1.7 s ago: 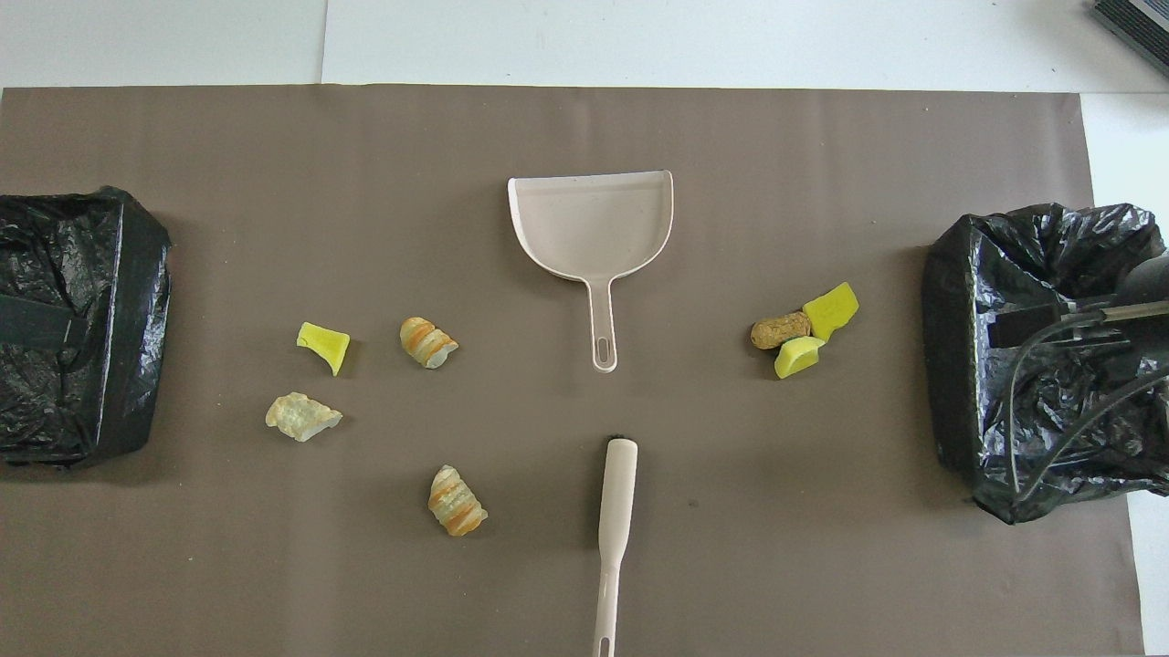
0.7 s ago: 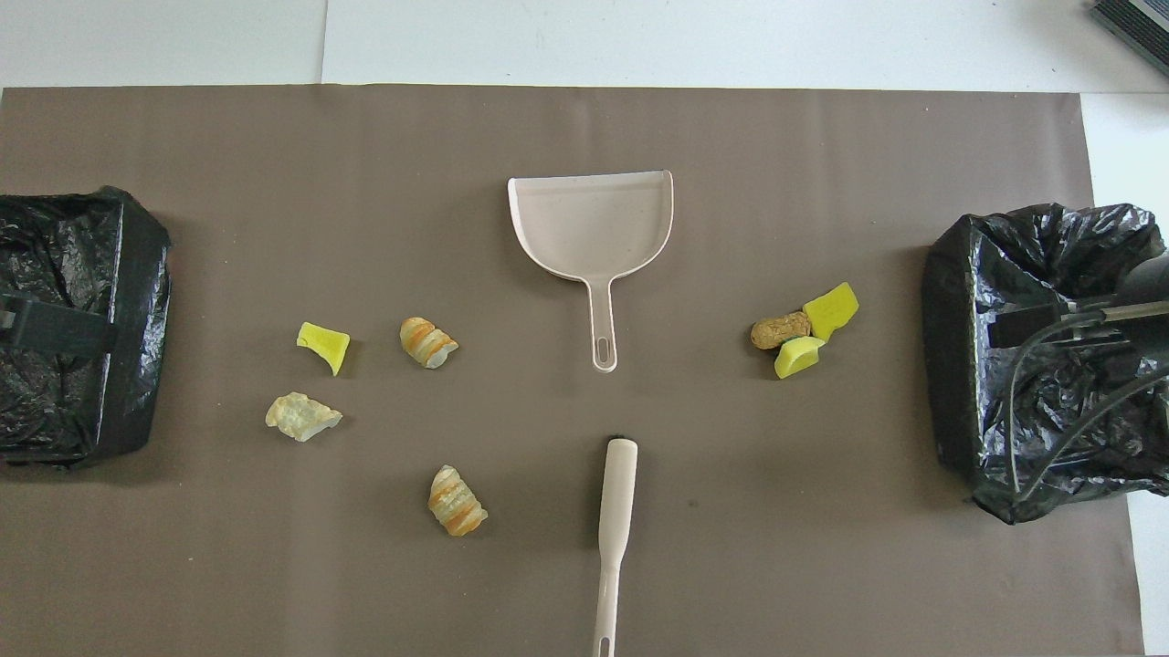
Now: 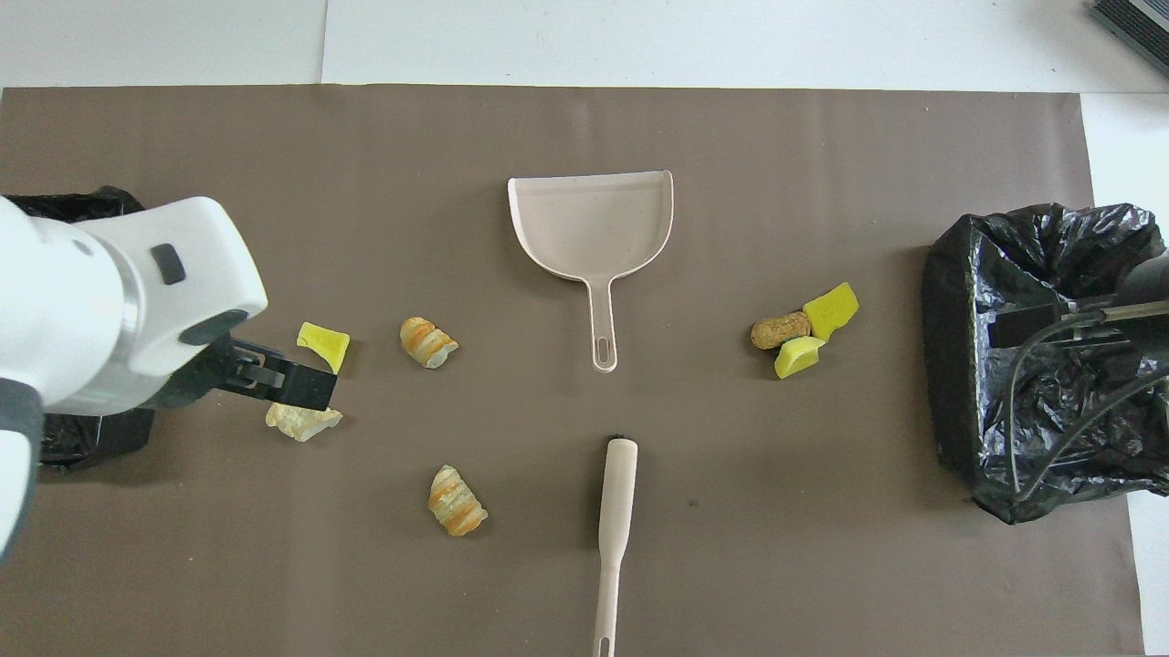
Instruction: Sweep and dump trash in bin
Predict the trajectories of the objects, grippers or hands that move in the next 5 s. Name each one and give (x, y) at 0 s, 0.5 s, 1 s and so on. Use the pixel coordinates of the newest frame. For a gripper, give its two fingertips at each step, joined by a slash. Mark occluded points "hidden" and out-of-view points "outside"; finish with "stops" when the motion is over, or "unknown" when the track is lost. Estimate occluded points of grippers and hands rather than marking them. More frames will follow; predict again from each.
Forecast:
beige hand brush: (614, 542) (614, 542) (614, 542) (614, 542) (614, 542) (614, 542) (611, 539) (568, 509) (477, 447) (375, 385) (241, 350)
robot's left gripper: (314, 385)/(214, 355) (503, 466)/(419, 441) (607, 547)/(533, 524) (631, 586)/(561, 565) (640, 606)/(575, 588) (634, 610)/(578, 597) (614, 602)/(595, 597) (580, 565)/(560, 563) (488, 497)/(467, 497) (383, 435)/(361, 435) (257, 403)/(236, 406)
robot's right gripper: (1094, 326)/(999, 333) (1098, 326)/(1002, 333) (1117, 329)/(1021, 332) (1130, 321)/(1032, 326) (1120, 333)/(1023, 340) (1079, 319)/(982, 328) (919, 258)/(837, 258) (762, 266)/(690, 260) (688, 305)/(618, 299) (651, 331)/(583, 331) (651, 320)/(585, 332)

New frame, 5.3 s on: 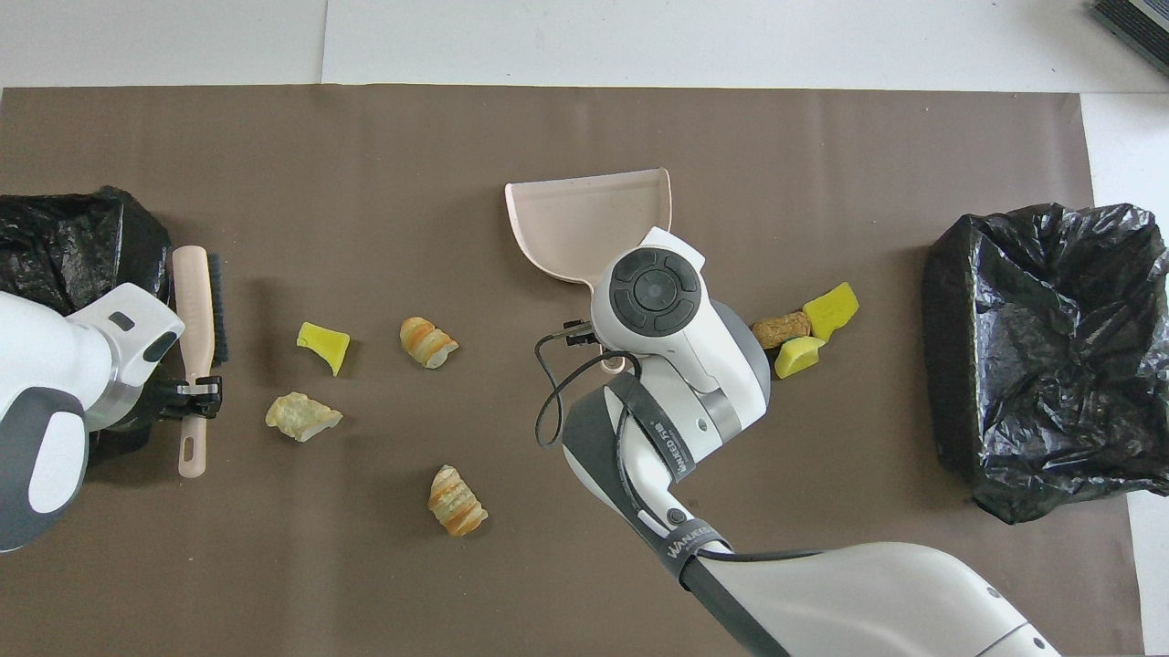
beige dustpan: (592, 239) (592, 232) (599, 237) (583, 357) (565, 404) (559, 405) (562, 405) (564, 404) (597, 393) (605, 398) (606, 400)
beige hand brush: (195, 356) (197, 361) (188, 361) (222, 387) (307, 414) (396, 425) (477, 448) (447, 457) (352, 460) (332, 478) (398, 471)
yellow sponge piece: (325, 345) (325, 345) (325, 345) (325, 345) (345, 344) (436, 344) (526, 368) (538, 372) (571, 360) (577, 367) (577, 369)
small striped croissant piece: (427, 341) (427, 341) (427, 341) (427, 341) (435, 341) (479, 345) (566, 366) (580, 365) (613, 352) (619, 358) (619, 360)
pale pastry piece: (301, 416) (301, 416) (301, 416) (309, 419) (348, 433) (390, 454) (387, 454) hidden (387, 454) (396, 455) (433, 456)
robot's left gripper: (210, 408)/(188, 411) (208, 413)/(187, 417) (201, 412)/(180, 416) (223, 436)/(203, 440) (323, 463)/(303, 466) (413, 468)/(394, 470) (483, 500)/(464, 498) (463, 509)/(443, 507) (355, 503)/(334, 508) (340, 531)/(320, 538) (431, 508)/(413, 516)
robot's right gripper: (645, 321)/(591, 332) (639, 308)/(618, 316) (696, 297)/(681, 317) (698, 363)/(696, 388) (665, 400)/(664, 424) (659, 408)/(657, 431) (659, 409)/(656, 432) (663, 404)/(661, 427) (701, 381)/(702, 404) (708, 378)/(710, 401) (709, 379)/(711, 402)

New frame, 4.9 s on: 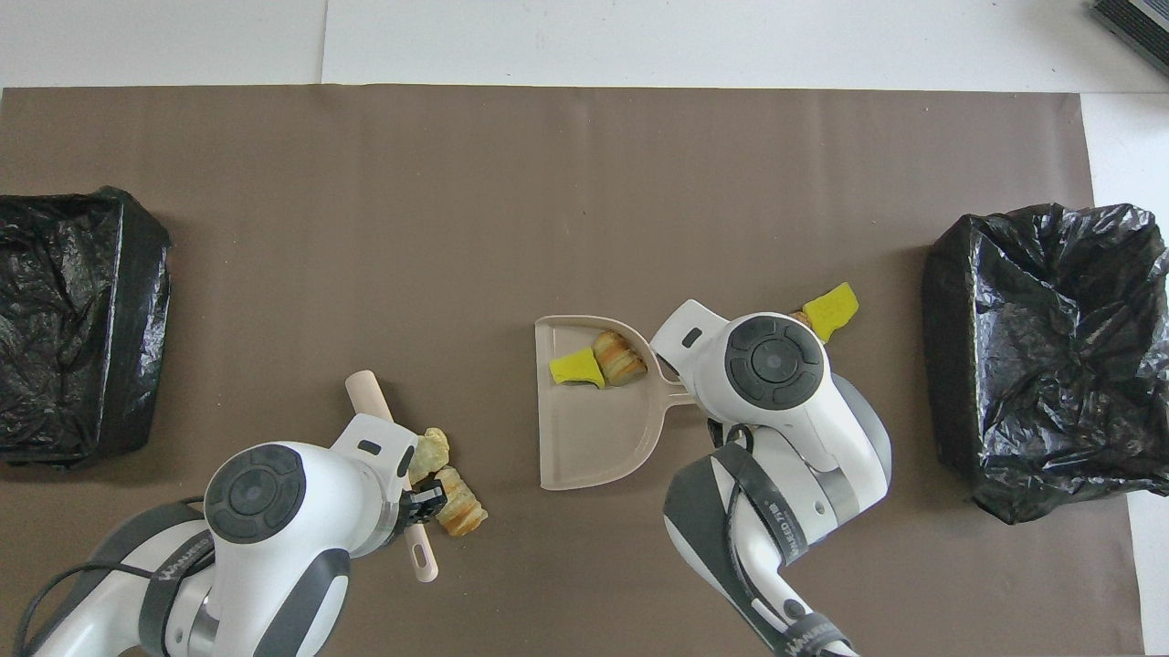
beige hand brush: (391, 473) (455, 455) (513, 465) (548, 455) (514, 486) (454, 545) (450, 572) (487, 526) (516, 474) (503, 471) (478, 481)
pale pastry piece: (426, 456) (488, 456) (539, 474) (575, 464) (564, 460) (560, 458) (552, 457) (554, 458) (558, 455) stops
large striped croissant piece: (457, 502) (466, 511) hidden hidden hidden hidden (473, 502) (488, 469) (510, 425) (511, 421) (518, 418)
robot's left gripper: (422, 512)/(404, 520) (483, 494)/(466, 501) (539, 508)/(521, 514) (576, 500)/(557, 506) (538, 527)/(519, 534) (475, 599)/(454, 608) (486, 620)/(468, 632) (528, 564)/(511, 577) (561, 499)/(544, 510) (547, 512)/(528, 521) (480, 544)/(460, 550)

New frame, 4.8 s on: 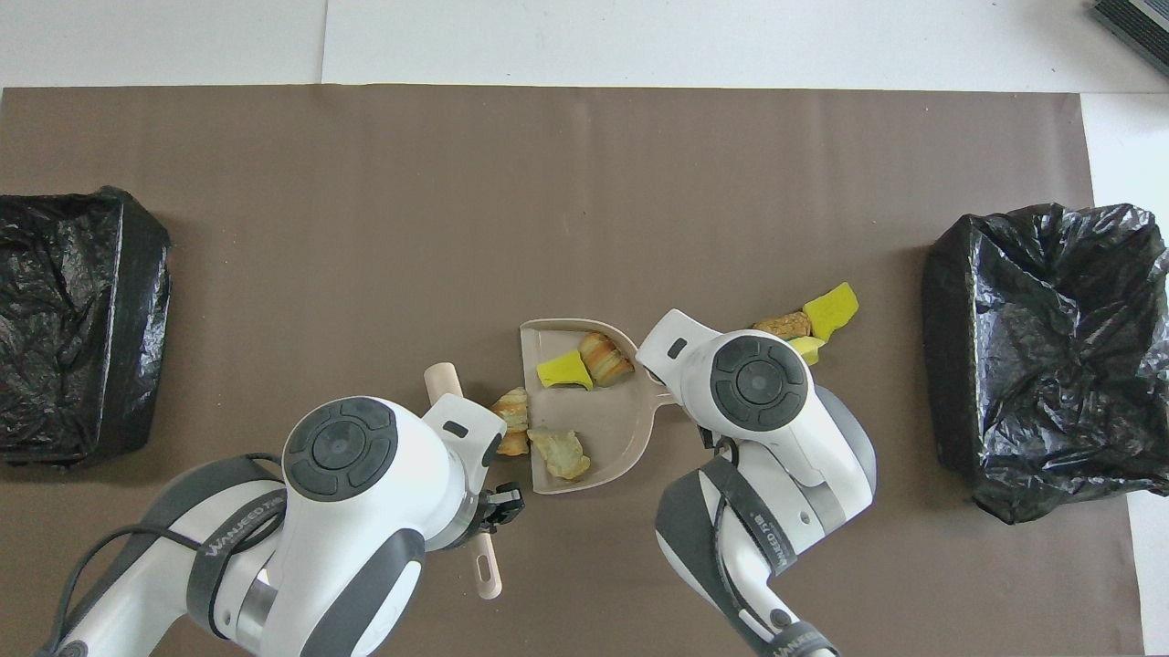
beige dustpan: (595, 403) (595, 403) (595, 403) (595, 403) (614, 390) (732, 277) (952, 266) (1092, 302) (1122, 351) (1144, 345) (1160, 328)
beige hand brush: (464, 476) (500, 489) (501, 480) (486, 461) (457, 458) (463, 473) (514, 537) (550, 582) stops
yellow sponge piece: (564, 369) (564, 369) (564, 364) (564, 358) (581, 343) (706, 225) (922, 214) (1048, 248) (1036, 296) (1013, 304) (1016, 305)
small striped croissant piece: (605, 358) (605, 358) (606, 358) (608, 359) (626, 350) (750, 244) (965, 237) (1097, 267) (1094, 307) (1072, 315) (1074, 324)
pale pastry piece: (559, 453) (567, 450) (571, 448) (573, 446) (588, 432) (690, 326) (899, 318) (1037, 349) (1073, 388) (1084, 406) (1078, 426)
large striped croissant piece: (511, 422) (528, 413) (538, 401) (546, 388) (564, 368) (676, 250) (889, 241) (1017, 282) (1019, 343) (1009, 359) (1008, 358)
robot's left gripper: (490, 521)/(470, 528) (512, 541)/(492, 545) (569, 531)/(549, 535) (526, 508)/(506, 513) (477, 507)/(456, 512) (480, 517)/(458, 522) (540, 595)/(520, 599) (573, 647)/(553, 650) outside (576, 655)/outside (590, 649)/outside
robot's right gripper: (696, 376)/(699, 398) (697, 376)/(700, 399) (697, 376)/(700, 399) (697, 376)/(700, 399) (714, 368)/(716, 392) (851, 285)/(847, 311) (1110, 266)/(1103, 293) outside outside outside outside

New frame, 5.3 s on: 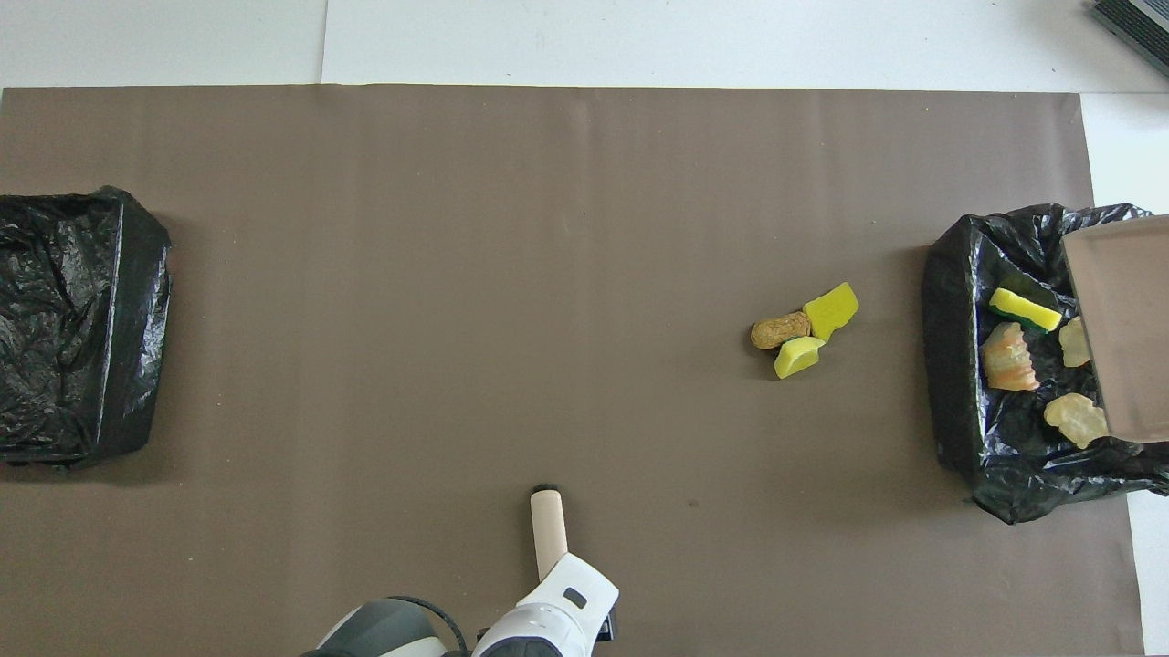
beige dustpan: (1165, 328) (961, 303) (770, 278) (638, 251) (564, 248) (548, 251) stops
robot's left gripper: (589, 615)/(518, 628) (551, 502)/(476, 506) (428, 385)/(342, 377) (244, 324)/(147, 305) (142, 302)/(35, 283) (110, 288)/(2, 270) (111, 292)/(3, 275) (123, 298)/(17, 278) (208, 295)/(106, 265) (416, 296)/(335, 263) (539, 310)/(468, 286)
robot's right gripper: outside (1122, 294)/(1119, 327) (885, 320)/(871, 345) (705, 336)/(683, 349) (578, 336)/(556, 340) (570, 336)/(533, 337) (599, 362)/(526, 366) (612, 518)/(533, 533) (611, 617)/(534, 635) (594, 654)/outside outside

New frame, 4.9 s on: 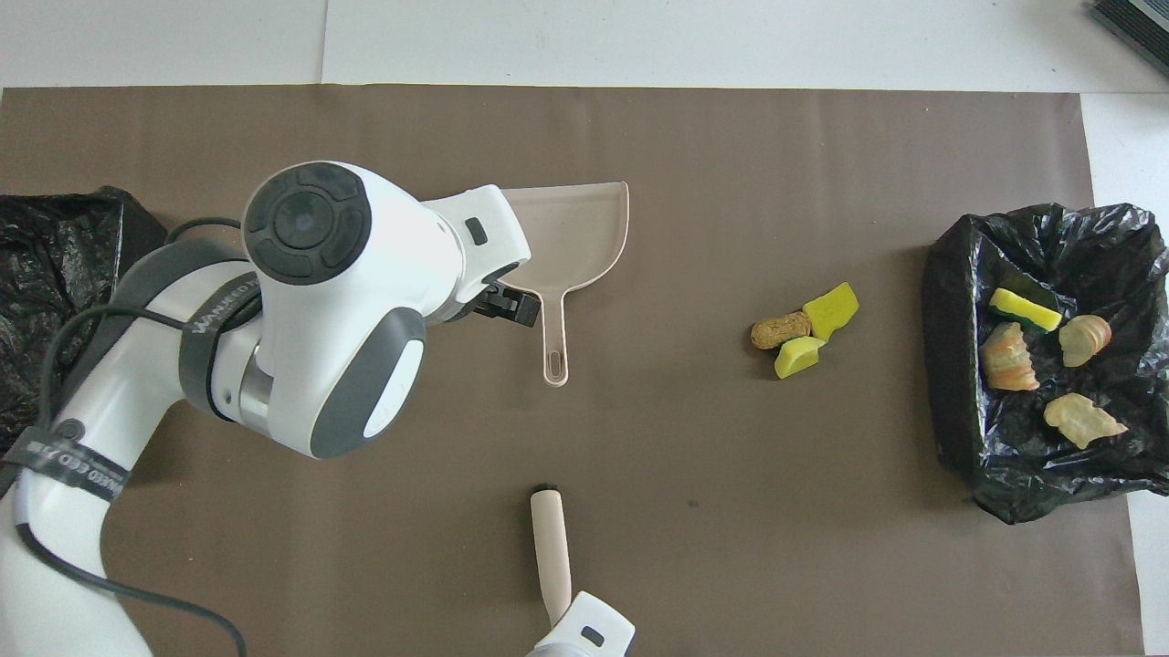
beige dustpan: (548, 252) (548, 252) (548, 252) (549, 248) (546, 238) (521, 243) (528, 288) (533, 318) (531, 334) (533, 347) (533, 349)
beige hand brush: (553, 589) (553, 589) (553, 591) (646, 543) (786, 465) (907, 373) (890, 351) (843, 380) (820, 398) (843, 414) (791, 433)
brown peanut-shaped piece: (780, 330) (780, 330) (780, 330) (780, 330) (780, 330) (780, 330) (779, 331) (744, 345) (700, 356) (697, 357) (689, 360)
yellow sponge piece: (831, 308) (831, 308) (831, 308) (831, 308) (831, 308) (831, 308) (830, 309) (794, 336) (753, 350) (750, 351) (740, 354)
yellow sponge chunk: (798, 356) (798, 356) (798, 356) (798, 356) (798, 356) (798, 356) (797, 357) (751, 380) (701, 398) stops
robot's left gripper: (510, 306)/(437, 281) (570, 313)/(503, 296) (583, 318)/(517, 307) (566, 316)/(527, 311) (543, 303)/(520, 297) (480, 305)/(461, 290) (457, 320)/(450, 297) (456, 343)/(451, 320) (450, 358)/(447, 335) (454, 370)/(452, 346) (455, 371)/(452, 348)
robot's right gripper: outside outside outside (690, 618)/(669, 626) (821, 525)/(800, 532) (944, 426)/(923, 431) (921, 401)/(901, 405) (874, 434)/(854, 439) (843, 453)/(823, 457) (901, 480)/(879, 484) (775, 499)/(755, 502)

